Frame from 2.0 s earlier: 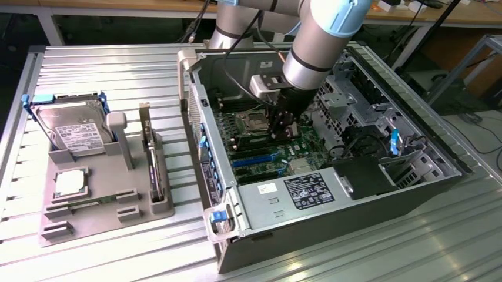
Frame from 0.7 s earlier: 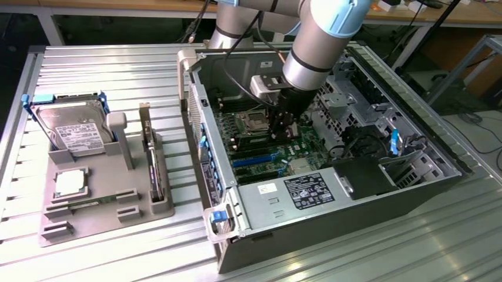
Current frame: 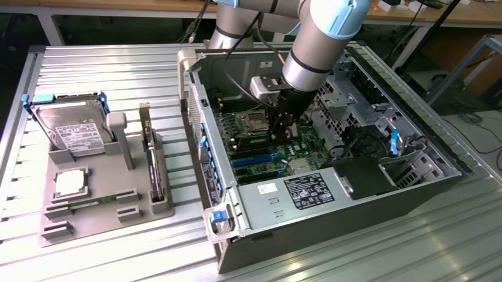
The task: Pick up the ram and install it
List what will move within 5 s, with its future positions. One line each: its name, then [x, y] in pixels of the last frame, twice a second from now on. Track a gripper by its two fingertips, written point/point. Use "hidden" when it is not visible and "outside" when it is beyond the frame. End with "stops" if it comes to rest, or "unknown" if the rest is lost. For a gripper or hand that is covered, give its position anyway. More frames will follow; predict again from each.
gripper: [269, 139]/[270, 140] [270, 139]/[270, 140] [269, 140]/[270, 141] [269, 140]/[270, 141] [269, 140]/[270, 142] [269, 141]/[270, 142] [269, 137]/[271, 141] [273, 128]/[274, 129] [276, 121]/[276, 121] [278, 121]/[278, 121] [283, 123]/[283, 123]

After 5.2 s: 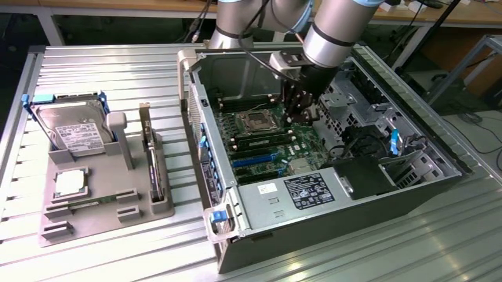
gripper: [284, 125]/[284, 125] [285, 128]/[285, 129] [290, 130]/[290, 130] [289, 133]/[289, 133] [288, 132]/[288, 132] [277, 133]/[277, 133] [269, 134]/[269, 134] [261, 135]/[261, 135] [249, 136]/[249, 136] [243, 138]/[243, 138] [244, 141]/[244, 141]

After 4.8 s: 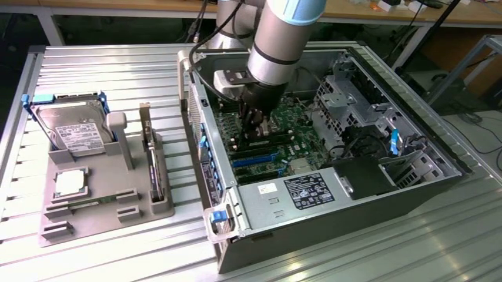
gripper: [243, 140]/[243, 140] [243, 142]/[243, 142] [245, 136]/[245, 136] [260, 126]/[260, 126] [271, 124]/[271, 124] [280, 121]/[280, 121] [288, 118]/[288, 119] [294, 117]/[294, 117] [302, 109]/[302, 109] stops

